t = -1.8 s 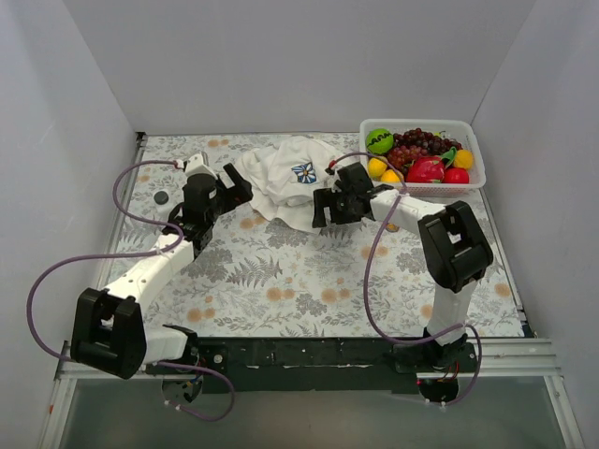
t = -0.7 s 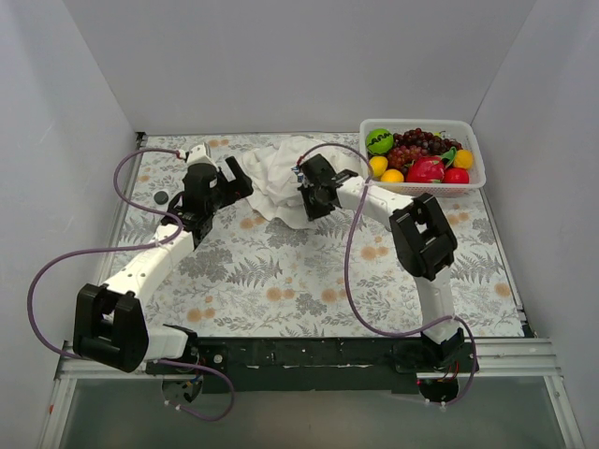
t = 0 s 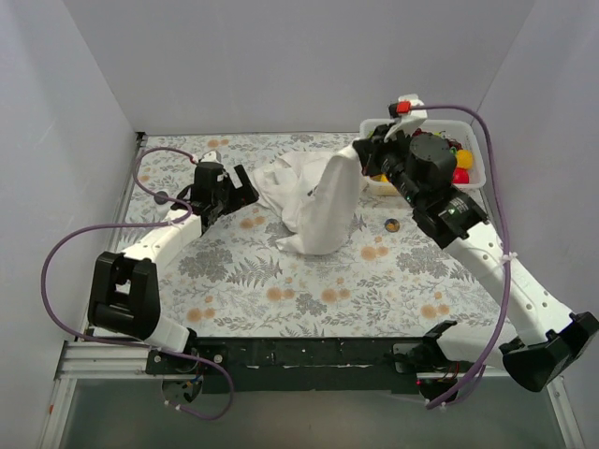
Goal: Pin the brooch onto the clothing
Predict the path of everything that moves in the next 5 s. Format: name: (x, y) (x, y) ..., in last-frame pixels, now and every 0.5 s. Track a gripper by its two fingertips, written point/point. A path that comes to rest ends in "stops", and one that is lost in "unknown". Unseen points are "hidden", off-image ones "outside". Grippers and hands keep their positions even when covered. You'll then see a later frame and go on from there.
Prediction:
white T-shirt with daisy print: (313, 196) (316, 208) (316, 208) (320, 200) (308, 143) (298, 171) (293, 215) (285, 155) (283, 132) (282, 188) (283, 156)
robot's left gripper: (231, 205)/(258, 193) (263, 232)/(285, 221) (274, 248)/(290, 242) (291, 239)/(292, 238) (245, 67)/(246, 67) (139, 34)/(141, 34) (206, 53)/(207, 52) (196, 42)/(198, 41) (150, 39)/(152, 38) (174, 41)/(175, 41) (189, 51)/(191, 50)
robot's right gripper: (356, 141)/(356, 141) (371, 184)/(371, 184) (373, 183)/(373, 183) (371, 180)/(371, 180) (378, 107)/(378, 107) (453, 95)/(453, 95) (407, 81)/(407, 81) (359, 42)/(359, 42) (400, 49)/(400, 49) (387, 53)/(387, 53) (361, 49)/(361, 49)

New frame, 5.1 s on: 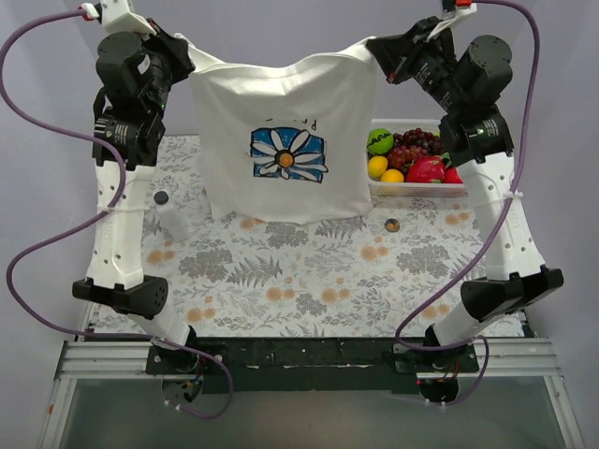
white T-shirt with daisy print: (284, 138) (276, 123) (276, 175) (281, 182) (270, 132) (278, 162) (285, 190) (285, 212) (286, 235) (287, 241) (288, 246)
robot's left gripper: (180, 41)/(182, 40) (121, 28)/(123, 27) (135, 35)/(137, 34) (185, 53)/(187, 52) (151, 15)/(153, 14) (175, 115)/(176, 114) (204, 218)/(205, 217) (201, 257)/(202, 255) (195, 290)/(196, 289) (188, 310)/(203, 293) (181, 285)/(207, 258)
robot's right gripper: (369, 40)/(369, 40) (403, 47)/(403, 47) (408, 54)/(408, 54) (357, 53)/(357, 53) (365, 6)/(365, 6) (373, 119)/(373, 119) (369, 230)/(369, 230) (376, 284)/(376, 284) (373, 318)/(373, 318) (376, 322)/(376, 322) (359, 296)/(384, 295)

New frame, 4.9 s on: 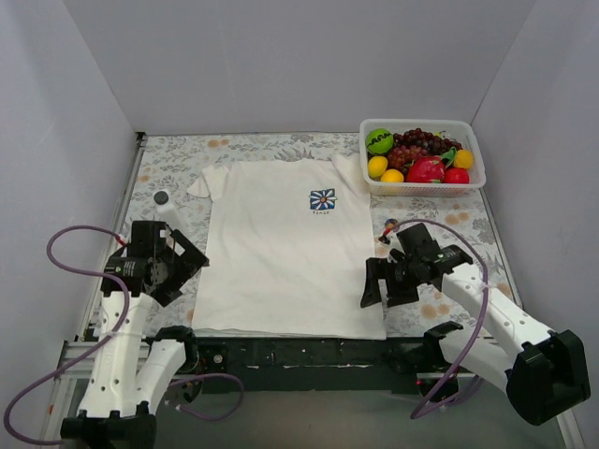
robot's left gripper: (181, 291)/(206, 263) (206, 214)/(219, 203) (248, 181)/(248, 180) (238, 198)/(239, 198) (224, 200)/(225, 199) (212, 201)/(213, 200) (239, 198)/(240, 198) (267, 245)/(268, 245) (265, 257)/(266, 257) (262, 262)/(263, 262) (266, 252)/(267, 252)
robot's right gripper: (361, 305)/(386, 305) (343, 238)/(367, 234) (323, 193)/(346, 188) (328, 205)/(352, 200) (324, 210)/(347, 203) (312, 212)/(334, 204) (305, 189)/(328, 181) (322, 183)/(322, 182) (334, 175)/(334, 175) (350, 173)/(350, 173) (345, 161)/(345, 161)

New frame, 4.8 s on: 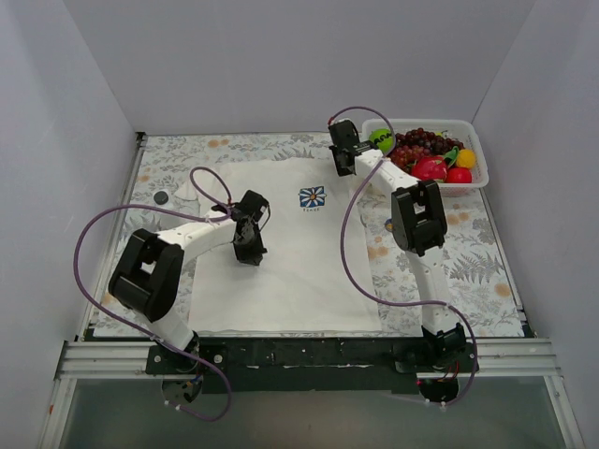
robot's left gripper: (257, 263)/(258, 263) (292, 259)/(293, 259) (308, 291)/(309, 291) (310, 292)/(311, 292) (283, 268)/(284, 267) (265, 290)/(266, 290) (268, 300)/(269, 300) (282, 252)/(287, 249) (308, 216)/(335, 213) (346, 208)/(367, 205) (360, 215)/(378, 213)
robot's right gripper: (349, 170)/(349, 170) (335, 152)/(335, 152) (346, 163)/(346, 163) (346, 161)/(346, 161) (328, 199)/(328, 199) (333, 260)/(333, 260) (333, 261)/(333, 261) (331, 233)/(331, 233) (369, 213)/(391, 213) (394, 215)/(416, 221) (396, 221)/(411, 228)

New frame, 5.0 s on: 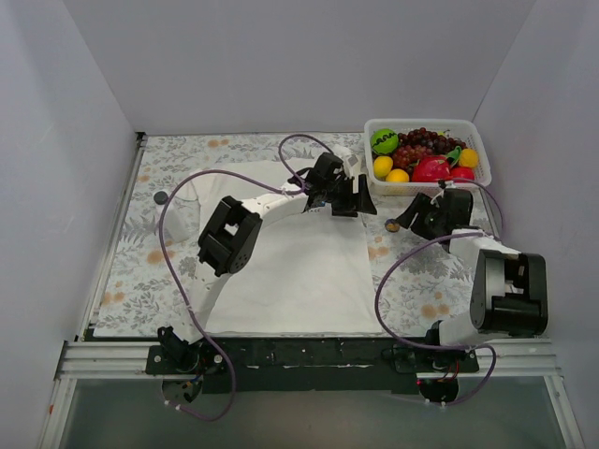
small round orange and blue brooch: (392, 225) (391, 225) (390, 225) (386, 223) (386, 223) (385, 223) (382, 223) (377, 217) (347, 183) (274, 201) (273, 214)
robot's left gripper: (359, 216)/(377, 213) (376, 225)/(390, 222) (378, 225)/(388, 223) (379, 224)/(388, 222) (379, 223)/(387, 221) (379, 223)/(386, 221) (380, 223)/(384, 222) (377, 223)/(378, 222) (343, 175)/(344, 175) (269, 199)/(270, 199) (271, 213)/(272, 213)
robot's right gripper: (397, 220)/(411, 228) (395, 222)/(404, 227) (393, 222)/(398, 226) (391, 223)/(395, 226) (391, 219)/(401, 225) (388, 218)/(392, 221) (387, 220)/(389, 221) (388, 197)/(398, 202) (366, 175)/(384, 175) (295, 200)/(304, 192) (280, 206)/(283, 199)

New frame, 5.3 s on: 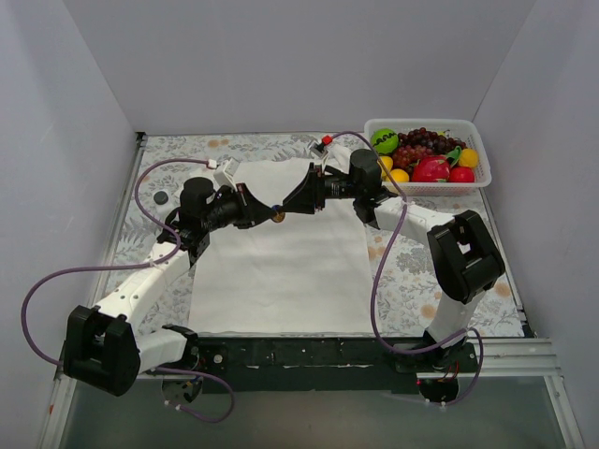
small round orange and blue brooch: (277, 213) (280, 211) (281, 210) (291, 202) (295, 204) hidden (299, 198) (298, 205) (290, 224) stops
robot's left gripper: (275, 211)/(276, 211) (278, 209)/(279, 209) (273, 209)/(282, 209) (272, 201)/(288, 201) (280, 201)/(294, 200) (281, 196)/(296, 190) (282, 200)/(297, 191) (277, 197)/(291, 187) (281, 194)/(291, 188) (280, 203)/(291, 196) (280, 224)/(289, 217)
robot's right gripper: (281, 208)/(282, 202) (282, 209)/(282, 206) (283, 210)/(283, 210) (295, 200)/(295, 200) (297, 203)/(297, 203) (299, 206)/(299, 206) (301, 204)/(301, 204) (300, 210)/(300, 210) (294, 220)/(294, 220) (286, 232)/(286, 232) (285, 231)/(285, 231)

